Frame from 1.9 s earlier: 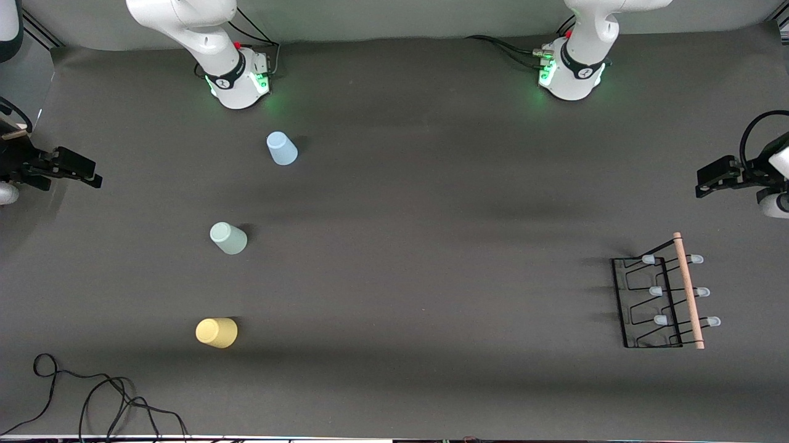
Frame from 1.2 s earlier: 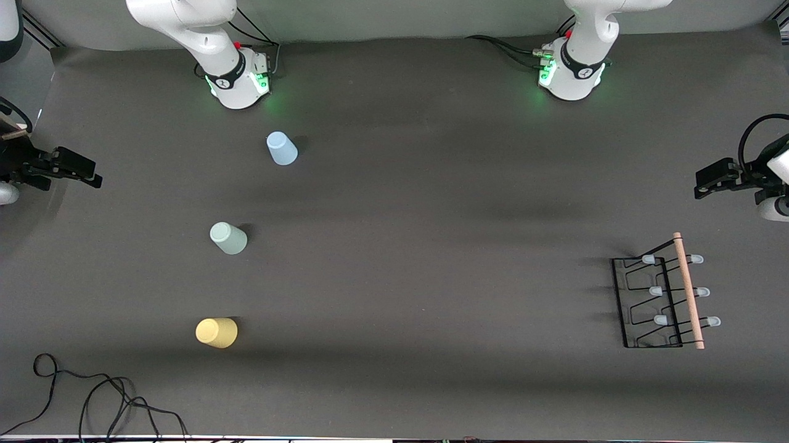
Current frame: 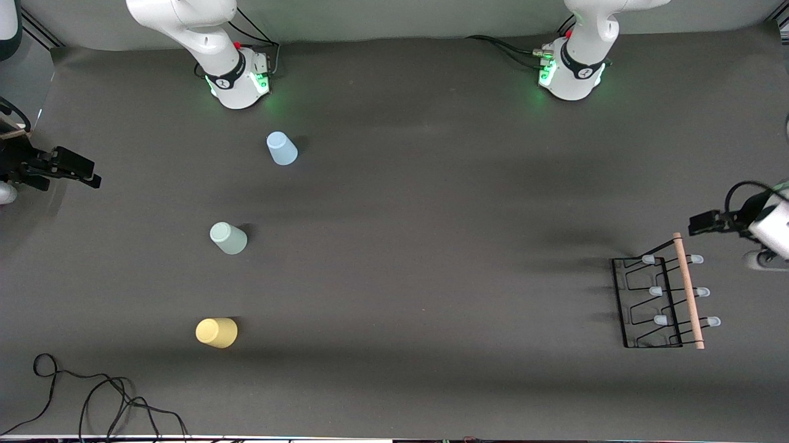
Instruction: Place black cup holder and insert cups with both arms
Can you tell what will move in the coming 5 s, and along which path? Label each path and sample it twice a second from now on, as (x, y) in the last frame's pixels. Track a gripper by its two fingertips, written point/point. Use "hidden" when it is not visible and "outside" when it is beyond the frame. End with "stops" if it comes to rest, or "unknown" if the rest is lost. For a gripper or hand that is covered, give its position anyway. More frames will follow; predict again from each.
black wire cup holder with wooden handle: (662, 295) (662, 295) (663, 296) (662, 299) (636, 290) (533, 253) (440, 218) (379, 199) (362, 197) stops
robot's left gripper: (693, 231)/(739, 231) (673, 264)/(702, 264) (680, 269)/(687, 270) (684, 275)/(691, 275) (652, 265)/(660, 264) (532, 224)/(539, 222) (440, 180)/(447, 179) (365, 163)/(371, 163) (352, 166)/(357, 166) (352, 170)/(358, 170) (347, 183)/(373, 183)
robot's right gripper: (50, 186)/(97, 184) (50, 186)/(97, 184) (50, 186)/(97, 184) (50, 186)/(97, 184) (50, 186)/(97, 184) (50, 186)/(97, 184) (50, 186)/(97, 184) (53, 188)/(100, 186) (54, 189)/(101, 187) (66, 186)/(112, 182) (111, 160)/(155, 155)

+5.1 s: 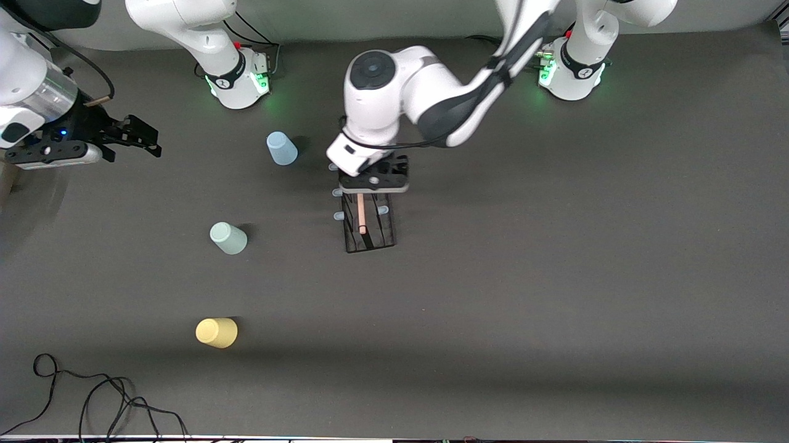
pale green cup: (228, 237) (228, 237) (228, 237) (228, 238) (218, 235) (189, 213) (211, 179) (289, 152) (313, 153) (329, 160) (336, 171)
robot's left gripper: (355, 190)/(390, 189) (468, 217)/(514, 212) (618, 228)/(667, 227) (674, 212)/(729, 211) (677, 196)/(730, 197) (678, 196)/(731, 196) (686, 191)/(739, 191) (688, 178)/(742, 179) (678, 180)/(731, 182) stops
robot's right gripper: (116, 158)/(159, 154) (149, 197)/(187, 193) (188, 227)/(222, 224) (205, 236)/(237, 233) (208, 238)/(230, 235) (163, 204)/(189, 203) (189, 172)/(215, 179) (292, 129)/(312, 146) (315, 133)/(331, 151) (318, 148)/(333, 165) (327, 162)/(342, 178)

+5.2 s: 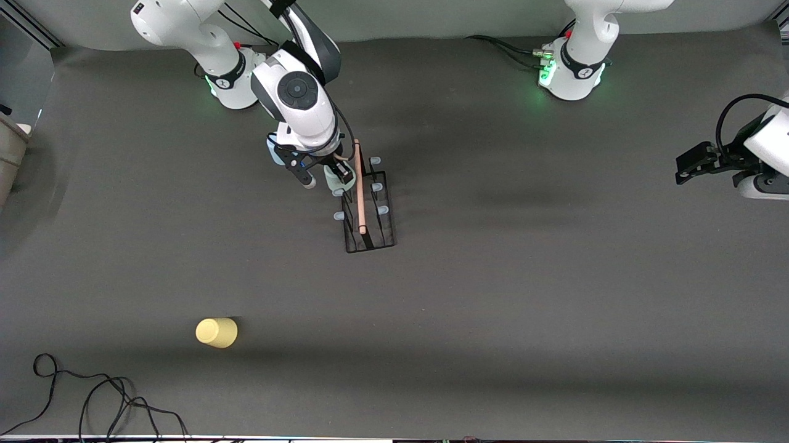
yellow cup: (217, 332) (217, 332) (217, 332) (217, 332) (217, 332) (217, 332) (217, 332) (200, 326) (175, 289) (206, 235) (294, 207)
robot's right gripper: (329, 163)/(344, 180) (316, 146)/(340, 173) (225, 181)/(262, 199) (118, 250)/(163, 253) (141, 296)/(183, 296) (179, 324)/(215, 322) (196, 329)/(228, 328) (195, 331)/(219, 330) (138, 280)/(167, 283) (185, 224)/(210, 239) (287, 192)/(305, 215)

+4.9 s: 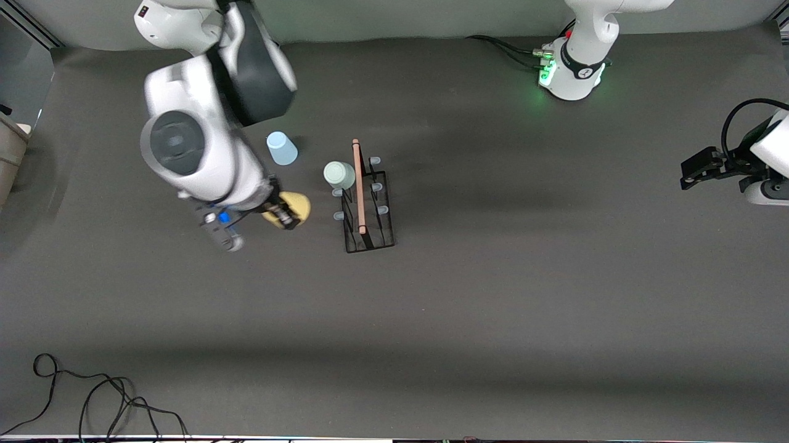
yellow cup: (287, 209) (329, 196) (332, 207) (333, 218) (338, 220) (343, 222) stops
robot's right gripper: (274, 195)/(293, 217) (321, 180)/(336, 201) (320, 196)/(332, 216) (325, 204)/(338, 223) (333, 212)/(344, 231) (328, 198)/(346, 228) (268, 164)/(296, 194) (181, 161)/(220, 182) (85, 168)/(132, 176) (32, 183)/(82, 182) (37, 184)/(88, 182)

